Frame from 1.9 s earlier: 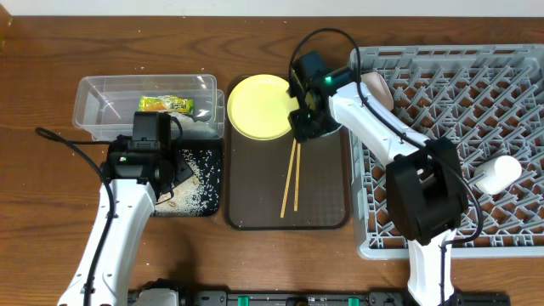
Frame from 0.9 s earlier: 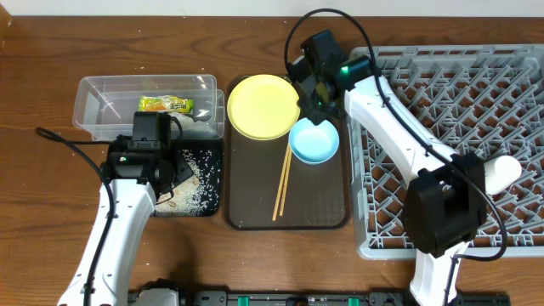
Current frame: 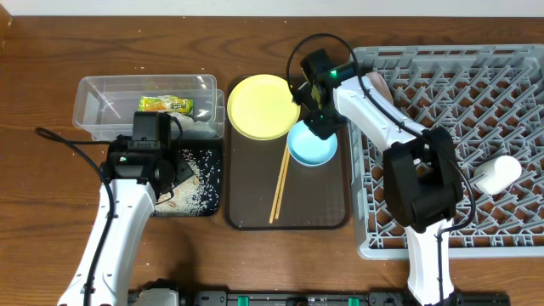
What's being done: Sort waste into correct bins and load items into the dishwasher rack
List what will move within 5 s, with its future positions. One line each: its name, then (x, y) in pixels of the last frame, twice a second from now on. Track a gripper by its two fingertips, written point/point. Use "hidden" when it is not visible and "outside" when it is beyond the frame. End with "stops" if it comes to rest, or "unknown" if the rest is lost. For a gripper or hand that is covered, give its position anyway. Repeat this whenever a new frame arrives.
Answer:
light blue bowl: (312, 143) (320, 116) (400, 61) hidden hidden (448, 76) (433, 88) (428, 104) stops
wooden chopstick: (280, 178) (263, 173) stops
robot's right gripper: (325, 130)/(327, 128) (340, 98)/(340, 98) (459, 56)/(459, 56) (492, 67)/(492, 67) (477, 78)/(477, 78) (469, 77)/(470, 77) (437, 97)/(445, 97) (414, 69)/(453, 77) (303, 79)/(336, 76) (291, 113)/(313, 113) (299, 108)/(299, 108)

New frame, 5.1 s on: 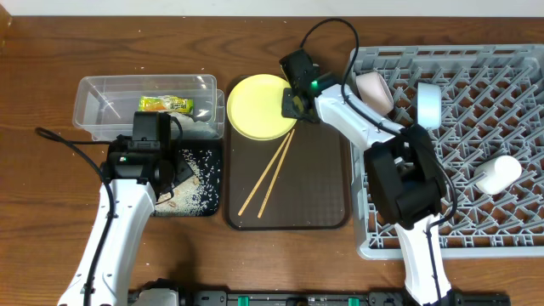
yellow plate: (264, 107) (302, 67) (390, 100) (426, 135) (415, 149) (407, 149) stops
wooden chopstick: (276, 173) (276, 173) (276, 173) (276, 173) (276, 173) (276, 173) (276, 173) (276, 173) (292, 175) (314, 157) (350, 146)
robot's right gripper: (300, 108)/(300, 108) (346, 59)/(346, 59) (460, 77)/(460, 77) (470, 117)/(470, 117) (419, 113)/(450, 105) (365, 80)/(406, 75) (289, 151)/(320, 145) (267, 188)/(295, 183) (292, 184)/(296, 184) (315, 178)/(315, 178) (360, 144)/(360, 144)

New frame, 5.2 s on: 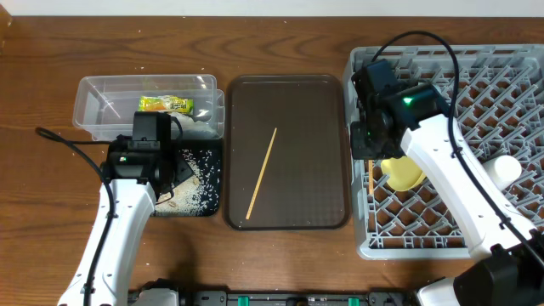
wooden chopstick: (262, 173) (262, 173) (262, 173) (262, 173) (267, 174) (284, 175) (311, 169) (346, 156) (374, 146) stops
robot's left gripper: (158, 184)/(179, 169) (158, 184)/(179, 169) (158, 184)/(179, 169) (158, 184)/(179, 169) (158, 184)/(179, 169) (158, 184)/(179, 169) (158, 184)/(179, 169) (158, 184)/(179, 169) (153, 185)/(184, 165) (161, 190)/(197, 179) (155, 184)/(193, 173)
robot's right gripper: (371, 151)/(371, 151) (363, 154)/(386, 153) (300, 122)/(328, 118) (252, 169)/(276, 163) (260, 182)/(276, 176) (287, 184)/(288, 184) (316, 157)/(316, 157) (381, 150)/(381, 150) (361, 147)/(390, 148) (356, 132)/(398, 134) (364, 139)/(407, 142)

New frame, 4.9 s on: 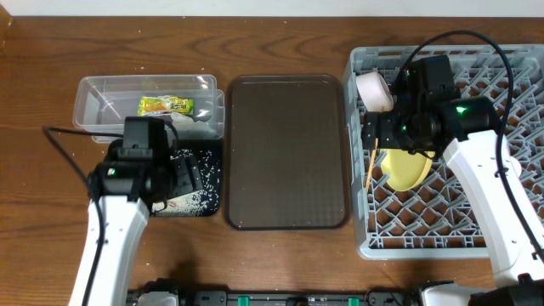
robot's left gripper: (158, 187)/(196, 176) (145, 191)/(189, 180) (144, 190)/(188, 179) (144, 190)/(188, 179) (144, 190)/(188, 179) (144, 190)/(188, 179) (144, 190)/(189, 179) (144, 190)/(189, 179) (144, 190)/(189, 179) (142, 194)/(186, 185) (147, 176)/(189, 169)
robot's right gripper: (363, 136)/(406, 139) (373, 150)/(419, 152) (402, 170)/(453, 177) (405, 177)/(456, 184) (416, 168)/(468, 173) (418, 165)/(472, 166) (407, 173)/(456, 173) stops

